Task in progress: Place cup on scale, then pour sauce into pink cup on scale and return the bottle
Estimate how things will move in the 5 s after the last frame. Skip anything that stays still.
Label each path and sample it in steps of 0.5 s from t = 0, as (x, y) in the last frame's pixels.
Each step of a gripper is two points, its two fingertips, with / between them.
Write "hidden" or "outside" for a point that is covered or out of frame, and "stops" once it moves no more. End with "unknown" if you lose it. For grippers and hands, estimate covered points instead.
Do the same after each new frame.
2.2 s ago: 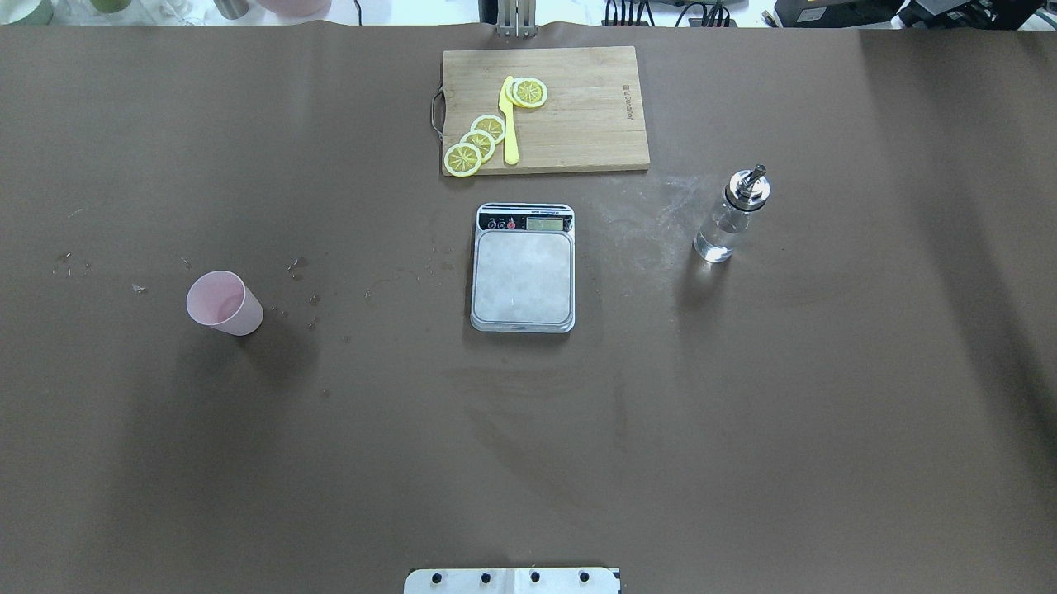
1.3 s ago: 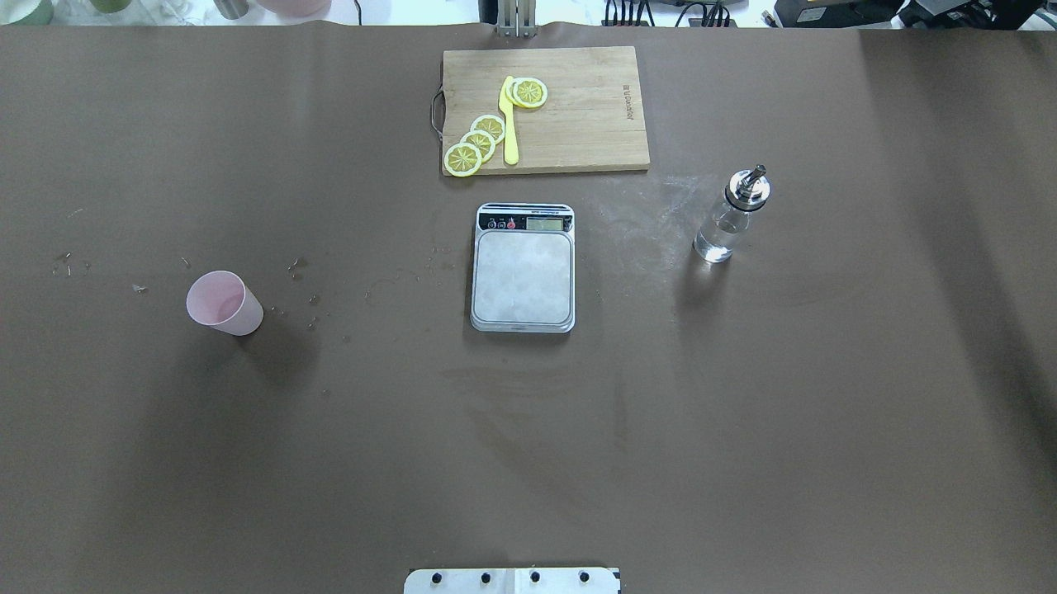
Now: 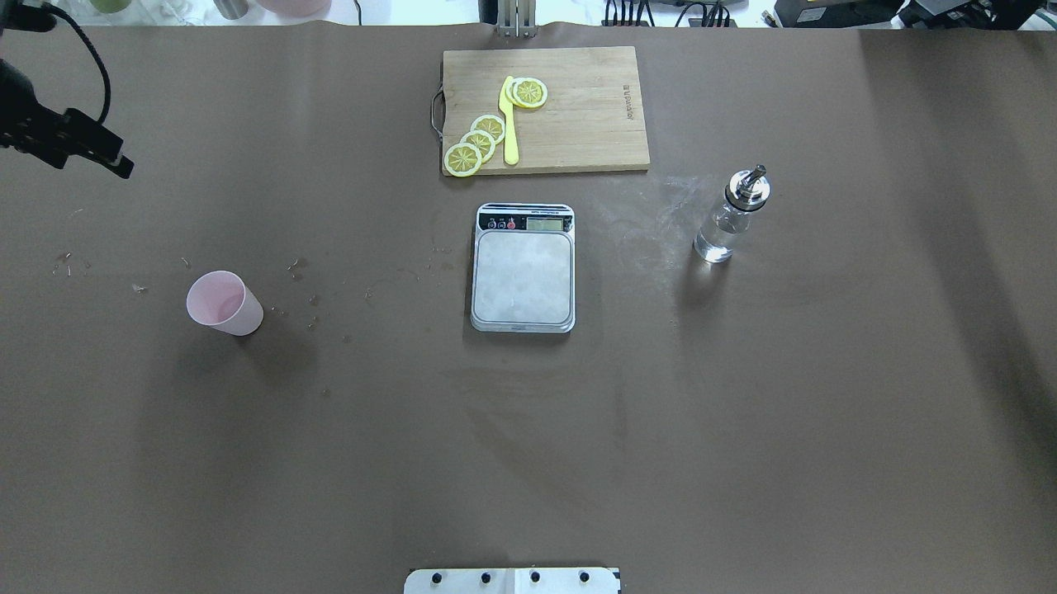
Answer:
pink plastic cup: (225, 304) (225, 304) (225, 304) (225, 304) (225, 304) (225, 304) (226, 302) (229, 300) (243, 291) (308, 267) (392, 263)
robot's left gripper: (64, 163)/(126, 172) (141, 208)/(201, 219) (163, 229)/(221, 242) (162, 244)/(218, 258) (152, 257)/(205, 271) (166, 268)/(218, 283) (176, 278)/(223, 292) (200, 286)/(213, 290) (219, 282)/(221, 283) (283, 251)/(285, 251) (366, 258)/(368, 258)
robot's right gripper: outside outside outside (992, 204)/(1042, 183) (937, 215)/(985, 193) (928, 220)/(976, 197) (928, 221)/(976, 198) (923, 227)/(970, 203) (913, 231)/(960, 207) (888, 233)/(933, 207) (869, 238)/(911, 208)

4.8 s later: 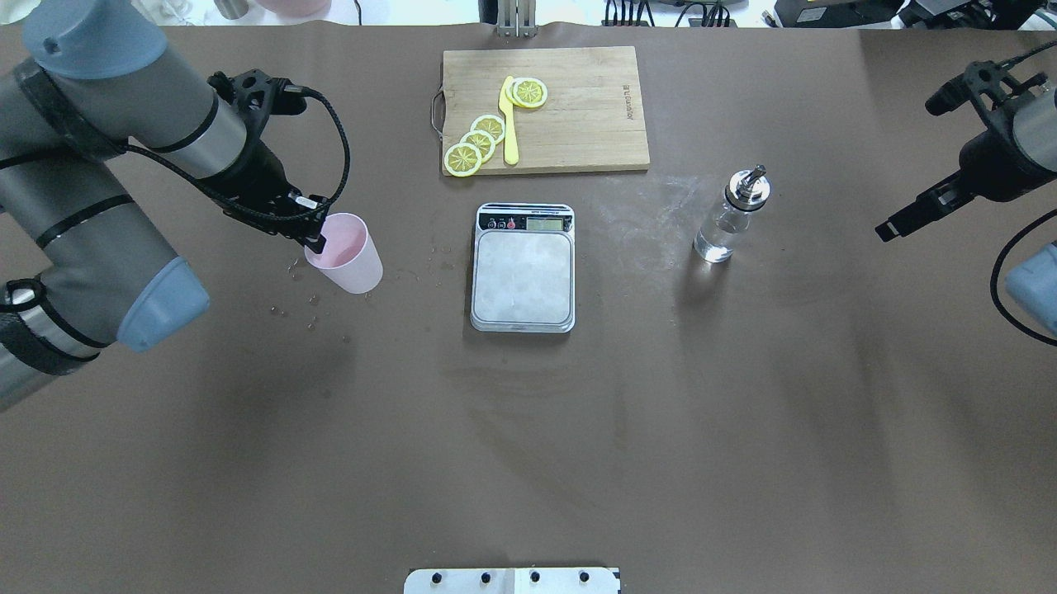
pink plastic cup: (345, 252) (431, 269) (469, 260) (506, 250) (525, 249) (528, 254) stops
robot's left gripper: (320, 246)/(322, 246) (411, 263)/(412, 263) (468, 247)/(470, 247) (487, 236)/(489, 236) (499, 244)/(500, 244) (500, 251)/(501, 251) (501, 246)/(508, 247) (480, 236)/(527, 240) (447, 213)/(511, 217) (363, 173)/(429, 173) (242, 144)/(307, 151)
robot's right gripper: (879, 236)/(923, 208) (858, 239)/(898, 208) (847, 237)/(888, 206) (829, 234)/(871, 202) (829, 230)/(871, 198) (829, 230)/(871, 198) (829, 230)/(871, 198) (829, 230)/(871, 198) (830, 229)/(873, 195) (822, 225)/(866, 193) (802, 246)/(846, 214)

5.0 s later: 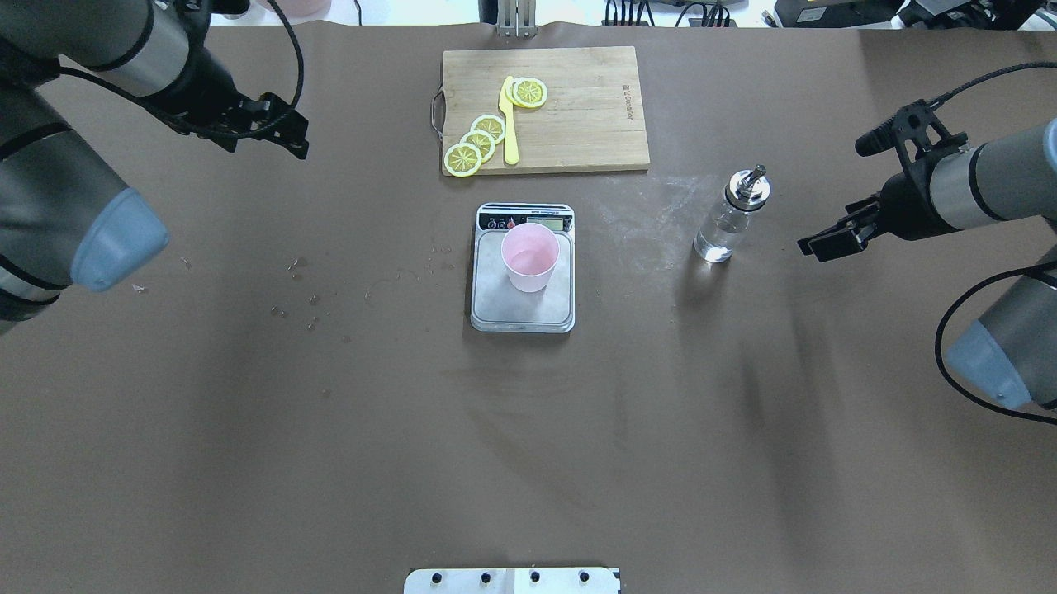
robot's left gripper: (233, 143)/(298, 150) (153, 126)/(219, 139) (134, 121)/(200, 136) stops
robot's right gripper: (800, 248)/(844, 216) (764, 271)/(809, 239) (737, 268)/(784, 236) (731, 260)/(778, 228) (735, 252)/(783, 220) (732, 237)/(782, 205) (721, 232)/(770, 201) (708, 233)/(756, 204) (709, 235)/(754, 209) (703, 230)/(748, 203) (700, 227)/(743, 202)

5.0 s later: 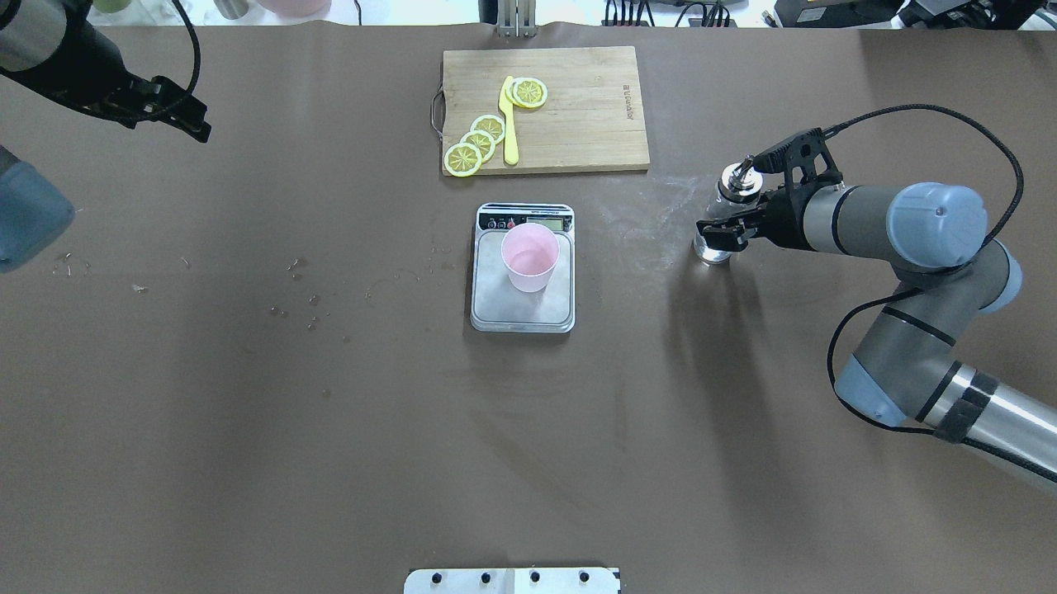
clear glass bottle with metal spout: (727, 214) (725, 214) (723, 214) (728, 191) (717, 186) (700, 191) (680, 199) hidden hidden hidden hidden
robot's left gripper: (136, 121)/(203, 134) (137, 122)/(204, 136) (138, 123)/(205, 136) (138, 123)/(206, 136) (140, 121)/(207, 134) (130, 122)/(198, 135) (61, 116)/(128, 131) outside/(64, 133) outside/(31, 140) outside/(10, 148) outside/(4, 157)
robot's right gripper: (700, 227)/(743, 202) (702, 224)/(736, 204) (701, 224)/(732, 205) (704, 204)/(740, 184) (693, 205)/(734, 181) (675, 208)/(717, 180) (656, 222)/(697, 190) (652, 238)/(690, 204) (648, 247)/(683, 209) (644, 245)/(676, 206) (657, 238)/(687, 197)

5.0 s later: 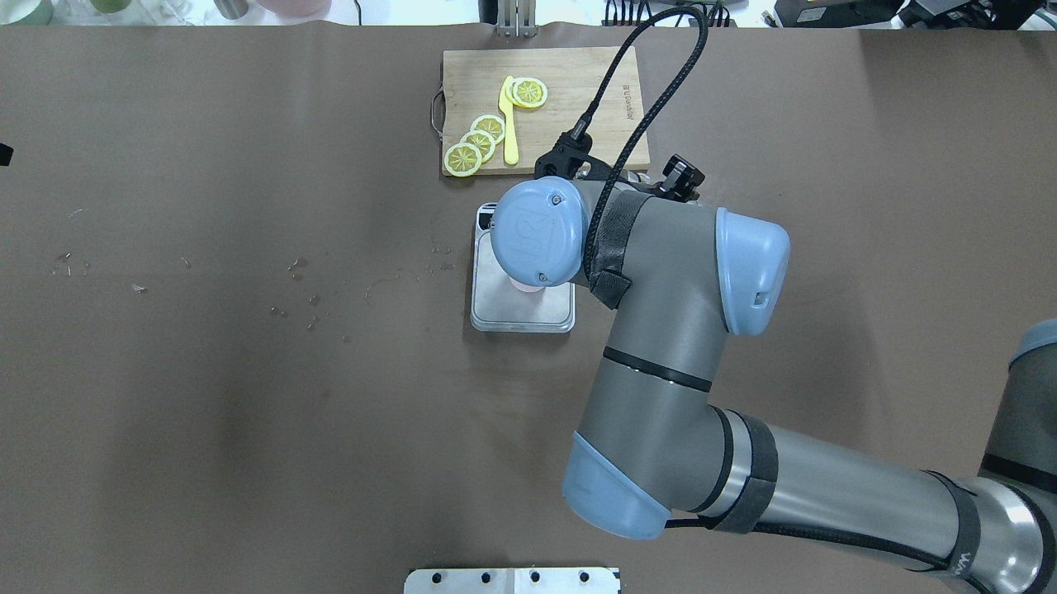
clear glass bottle with metal spout: hidden (663, 210) (655, 213) (655, 210) (663, 220) (662, 237) (670, 233) (669, 227) (668, 224) (667, 220) (664, 198)
robot's right gripper: (657, 238)/(688, 197) (652, 239)/(678, 196) (642, 237)/(664, 194) (649, 232)/(668, 188) (662, 239)/(677, 195) (660, 257)/(674, 214) (668, 253)/(679, 209) (668, 248)/(676, 203) (670, 245)/(677, 200) (662, 239)/(673, 195) (656, 220)/(677, 178)

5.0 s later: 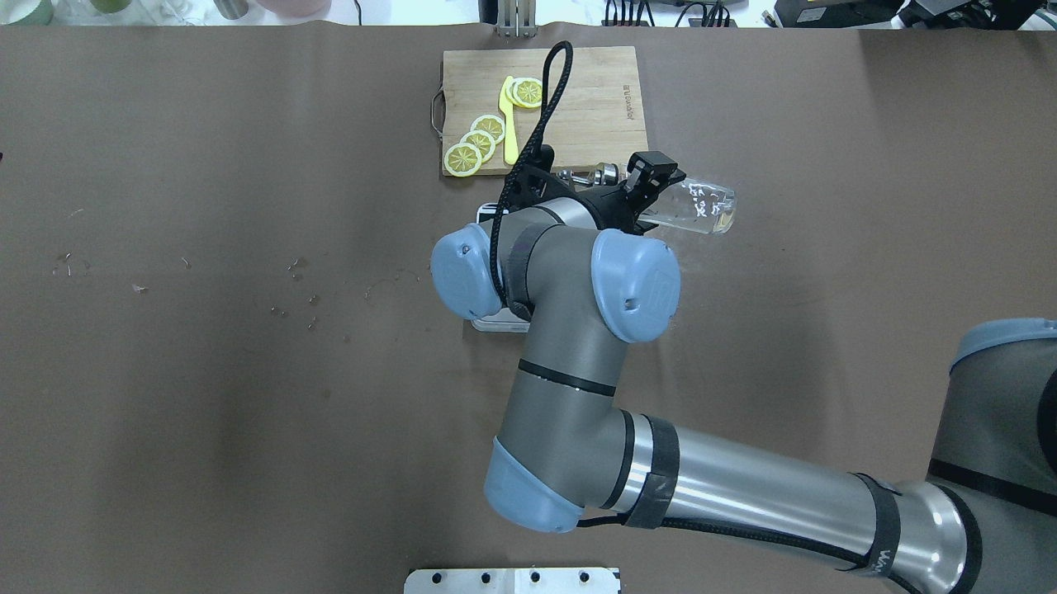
clear glass bottle with metal spout: (664, 196) (682, 175) hidden (724, 153) (746, 158) (769, 157) (783, 160) (796, 162) (804, 165) stops
robot's right gripper: (656, 218)/(677, 176) (670, 197)/(698, 158) (685, 180)/(719, 145) (701, 170)/(738, 140) (725, 174)/(764, 149) (749, 171)/(788, 150) (765, 165)/(804, 147) (775, 172)/(814, 158) (781, 174)/(819, 161) stops

